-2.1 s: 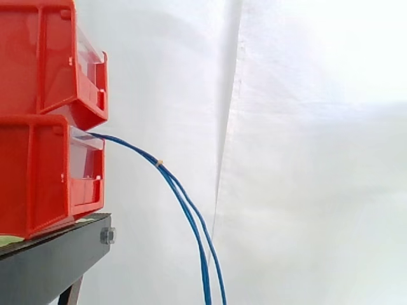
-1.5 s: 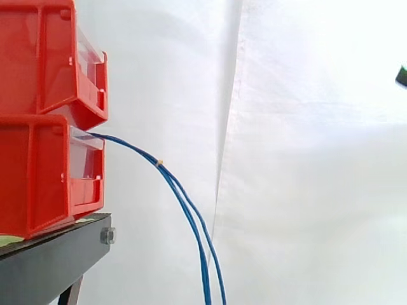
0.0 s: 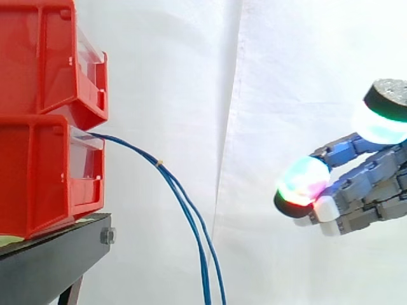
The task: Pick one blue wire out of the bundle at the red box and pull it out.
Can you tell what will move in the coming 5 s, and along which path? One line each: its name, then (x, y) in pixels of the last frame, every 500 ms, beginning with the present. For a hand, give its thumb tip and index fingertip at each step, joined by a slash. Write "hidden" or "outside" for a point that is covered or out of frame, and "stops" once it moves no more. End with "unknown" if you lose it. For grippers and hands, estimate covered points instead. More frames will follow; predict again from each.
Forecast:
blue wire: (182, 191) (182, 191) (182, 191) (182, 191) (190, 188) (198, 183) (190, 184) (182, 192) (190, 187) (209, 171) (229, 154)
blue wire: (178, 194) (178, 194) (178, 194) (178, 194) (185, 190) (193, 184) (187, 185) (179, 193) (187, 188) (207, 170) (226, 153)
blue wire: (177, 196) (177, 196) (177, 196) (177, 196) (183, 191) (191, 185) (184, 187) (177, 194) (183, 189) (199, 171) (216, 152)
five-fingered robot hand: (373, 128)/(299, 182) (282, 164)/(221, 206) (206, 161)/(147, 198) (185, 165)/(132, 197) (177, 142)/(127, 174) (173, 134)/(125, 161) (175, 144)/(129, 166) (180, 171)/(137, 188) (187, 168)/(144, 185) (194, 140)/(152, 161) (201, 113)/(160, 136)

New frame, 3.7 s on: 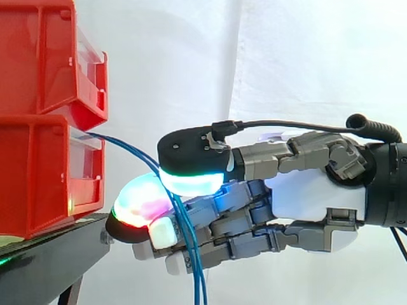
blue wire: (178, 197) (198, 181) (217, 164) (230, 156) (238, 156) (229, 156) (237, 155) (239, 152) (237, 148) (243, 151) (244, 153)
blue wire: (176, 198) (195, 181) (215, 164) (226, 157) (229, 160) (227, 157) (233, 156) (233, 154) (231, 152) (238, 154) (240, 155)
blue wire: (173, 200) (189, 181) (206, 163) (218, 156) (227, 158) (223, 156) (230, 156) (231, 154) (229, 152) (235, 155) (237, 156)
five-fingered robot hand: (182, 184)/(140, 200) (190, 157)/(148, 175) (197, 130)/(155, 151) (203, 119)/(163, 142) (207, 119)/(167, 144) (209, 120)/(167, 142) (211, 114)/(170, 139) (212, 111)/(174, 135) (211, 111)/(177, 133) stops

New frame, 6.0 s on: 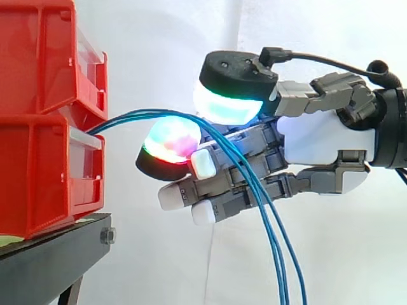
blue wire: (240, 154) (246, 152) (252, 149) (245, 148) (238, 148) (239, 148) (246, 150) (247, 152) (247, 153) (246, 155) (241, 155)
blue wire: (235, 156) (241, 153) (246, 151) (238, 151) (230, 151) (233, 151) (243, 151) (242, 153) (241, 154) (240, 155) (236, 155)
blue wire: (232, 156) (238, 154) (244, 151) (235, 151) (226, 152) (229, 152) (240, 151) (239, 153) (238, 154) (238, 155) (234, 155)
five-fingered robot hand: (218, 110)/(174, 137) (212, 105)/(176, 134) (207, 100)/(178, 130) (211, 109)/(176, 132) (216, 118)/(174, 133) (214, 116)/(178, 133) (206, 105)/(185, 132) (205, 101)/(181, 133) (204, 97)/(177, 134) (205, 102)/(175, 134) (208, 112)/(171, 136)

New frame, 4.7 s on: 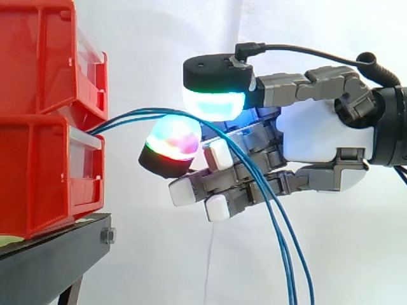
blue wire: (245, 155) (238, 155) (233, 147) (235, 145) (236, 143) (248, 142) (263, 141) (250, 137) (251, 133) (268, 122) (265, 122)
blue wire: (240, 155) (234, 154) (227, 149) (230, 147) (233, 144) (243, 142) (254, 141) (237, 138) (226, 136) (231, 130) (231, 130)
blue wire: (238, 155) (232, 154) (223, 151) (227, 147) (230, 144) (240, 143) (252, 142) (232, 141) (211, 150) (173, 189) (173, 190)
five-fingered robot hand: (205, 107)/(175, 135) (211, 115)/(169, 137) (216, 117)/(170, 133) (211, 110)/(171, 130) (207, 103)/(173, 126) (207, 91)/(176, 122) (209, 78)/(179, 119) (210, 96)/(177, 117) (217, 104)/(175, 112) (215, 89)/(171, 98) (210, 82)/(170, 98)

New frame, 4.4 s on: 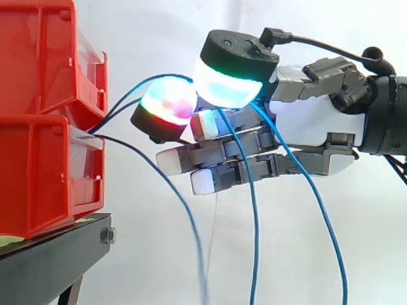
blue wire: (269, 122) (266, 122) (262, 123) (266, 122) (267, 123) (264, 122) (269, 121) (271, 120) (269, 123) (262, 129) (245, 150)
blue wire: (231, 130) (231, 130) (230, 130) (246, 127) (254, 128) (239, 133) (231, 130) (248, 128) (255, 128) (245, 136) (238, 151)
five-fingered robot hand: (216, 91)/(171, 98) (211, 84)/(170, 98) (206, 77)/(169, 98) (201, 68)/(173, 98) (200, 68)/(176, 97) (207, 76)/(168, 98) (209, 75)/(172, 97) (206, 57)/(174, 97) (202, 53)/(175, 100) (208, 79)/(171, 107) (212, 113)/(179, 136)

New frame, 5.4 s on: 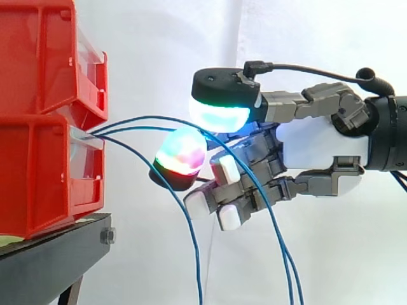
blue wire: (239, 162) (235, 172) (228, 173) (249, 163) (254, 153) (247, 152) (247, 150) (253, 146) (259, 145) (279, 137) (281, 128)
blue wire: (233, 155) (231, 169) (222, 186) (244, 163) (248, 153) (207, 176) (181, 194) (183, 192) (174, 191) (175, 193) (177, 193)
five-fingered robot hand: (211, 119)/(182, 150) (218, 140)/(183, 169) (226, 172)/(195, 198) (230, 139)/(201, 167) (229, 121)/(209, 147) (242, 134)/(204, 149) (241, 127)/(202, 147) (229, 111)/(203, 143) (231, 117)/(196, 138) (222, 97)/(194, 122) (226, 89)/(197, 111)

